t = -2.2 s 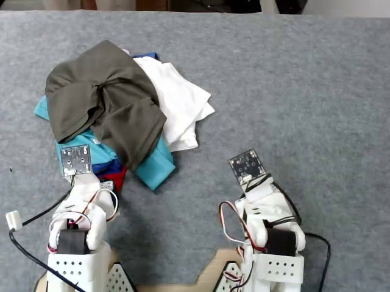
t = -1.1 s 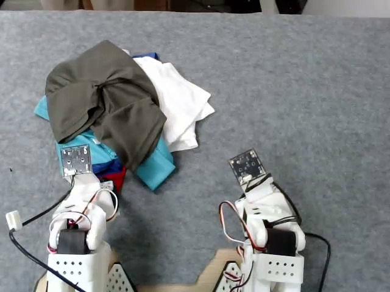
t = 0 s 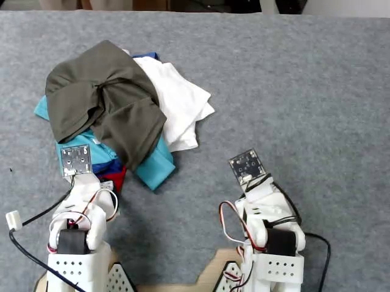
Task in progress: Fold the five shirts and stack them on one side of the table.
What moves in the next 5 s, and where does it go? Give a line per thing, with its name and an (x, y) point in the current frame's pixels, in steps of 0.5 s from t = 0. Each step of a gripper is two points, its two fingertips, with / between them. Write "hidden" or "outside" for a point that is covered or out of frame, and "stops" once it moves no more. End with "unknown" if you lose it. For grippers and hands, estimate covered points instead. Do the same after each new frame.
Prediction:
left gripper: (96, 192)/(101, 192) (96, 192)/(101, 192) (96, 192)/(101, 192) (96, 192)/(101, 192) (96, 192)/(101, 192) (96, 192)/(101, 192) (96, 192)/(101, 192) (109, 193)/(114, 194) (118, 183)/(127, 185) (104, 157)/(122, 156) (90, 130)/(117, 128)
right gripper: (258, 203)/(263, 201) (258, 196)/(263, 195) (271, 109)/(276, 108) (286, 101)/(292, 100) (280, 80)/(285, 78) (258, 88)/(264, 87) (258, 127)/(264, 127) (260, 140)/(265, 137) (258, 140)/(264, 136) (256, 132)/(261, 129) (253, 125)/(258, 121)

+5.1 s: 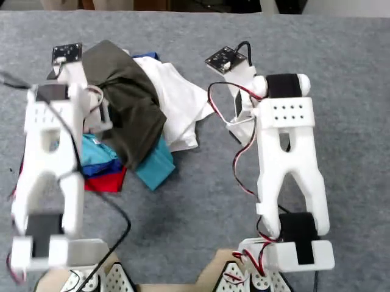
olive green shirt: (105, 102) (78, 103) (51, 103) (30, 107) (18, 117) (10, 119) (7, 119) hidden hidden (5, 165) (4, 168)
teal shirt: (105, 140) (72, 141) (39, 142) (16, 147) (7, 159) (7, 163) (8, 163) hidden hidden (2, 184) (2, 184)
blue shirt: (107, 119) (100, 117) (93, 115) (89, 114) (89, 114) (89, 114) (85, 109) (59, 109) (21, 116) (10, 118) (5, 120)
red shirt: (100, 124) (95, 122) (90, 121) (87, 120) (87, 120) (87, 120) (86, 119) (81, 119) (75, 120) (74, 120) (70, 119)
white shirt: (162, 99) (158, 99) (154, 98) (151, 98) (151, 98) (151, 98) (149, 98) (143, 99) (137, 100) (136, 100) (131, 103)
left gripper: (87, 125)/(116, 122) outside outside outside outside (38, 110)/(59, 101) (60, 96)/(73, 90) outside outside (21, 116)/(38, 106) (55, 127)/(75, 120)
right gripper: (252, 123)/(258, 120) (254, 121)/(259, 118) (255, 119)/(261, 116) (248, 119)/(254, 115) (229, 121)/(235, 118) (219, 119)/(224, 116) (216, 117)/(222, 113) stops

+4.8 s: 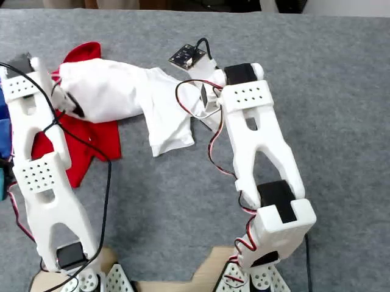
blue shirt: (5, 120) (5, 120) (5, 120) (5, 120) (5, 120) (9, 119) (6, 123) (3, 136) (2, 143) stops
red shirt: (74, 120) (65, 117) (62, 117) (60, 117) (64, 114) (69, 112) (56, 114) (39, 120) (32, 123) stops
white shirt: (136, 100) (125, 106) (117, 107) (122, 106) (180, 101) (229, 101) (236, 101) stops
left gripper: (54, 126)/(83, 116) (57, 128)/(63, 125) (49, 126)/(64, 119) (43, 126)/(63, 117) (42, 127)/(63, 119) (72, 107)/(96, 98) (39, 114)/(49, 110) (61, 97)/(82, 87) (116, 92)/(139, 78) (117, 109)/(130, 101) (115, 103)/(126, 98)
right gripper: (216, 116)/(222, 113) (216, 116)/(222, 113) (174, 122)/(183, 116) (167, 115)/(176, 108) (237, 90)/(243, 88) (282, 87)/(294, 85) (270, 91)/(286, 90) (269, 90)/(279, 89) (267, 90)/(273, 89) (267, 75)/(272, 74) (268, 66)/(274, 64)

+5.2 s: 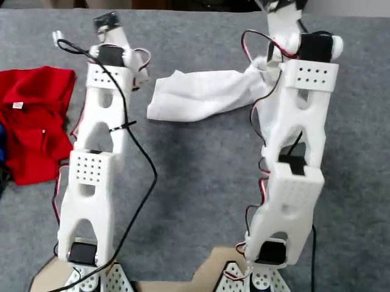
white shirt: (236, 99) (235, 105) (235, 106) (234, 106) (229, 106) (220, 107) (218, 111) (218, 111) (218, 111) (218, 111) (217, 107)
left gripper: (124, 93)/(138, 87) (161, 87)/(181, 72) (171, 88)/(186, 78) (170, 86)/(176, 83) (158, 84)/(164, 82) (136, 87)/(141, 84) (120, 89)/(125, 87) (121, 91)/(126, 89) (121, 91)/(126, 89) (121, 91)/(126, 89) (120, 87)/(125, 85)
right gripper: (269, 68)/(274, 66) (269, 108)/(291, 96) (269, 117)/(294, 103) (268, 117)/(294, 103) (263, 120)/(288, 105) (254, 130)/(278, 114) (250, 147)/(274, 130) (250, 142)/(277, 128) (246, 142)/(278, 131) (244, 143)/(267, 136) (256, 130)/(263, 127)

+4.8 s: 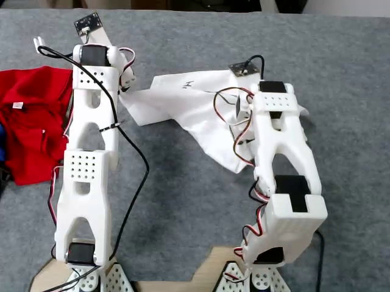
white shirt: (218, 111) (216, 102) (216, 106) (216, 109) (216, 110) (216, 110) (216, 110) (217, 110) (218, 107) (217, 107) (216, 111)
left gripper: (121, 91)/(126, 89) (119, 81)/(124, 78) (119, 78)/(124, 75) (119, 76)/(124, 74) (119, 76)/(124, 74) (119, 76)/(124, 74) (119, 76)/(124, 74) (119, 76)/(124, 74) (117, 76)/(122, 74) (113, 76)/(118, 74) (113, 76)/(118, 74)
right gripper: (247, 142)/(255, 139) (269, 111)/(275, 109) (265, 120)/(276, 115) (261, 127)/(278, 117) (259, 129)/(282, 115) (259, 129)/(285, 115) (263, 127)/(281, 118) (268, 121)/(275, 118) (273, 106)/(280, 103) (271, 104)/(285, 97) (265, 126)/(289, 113)

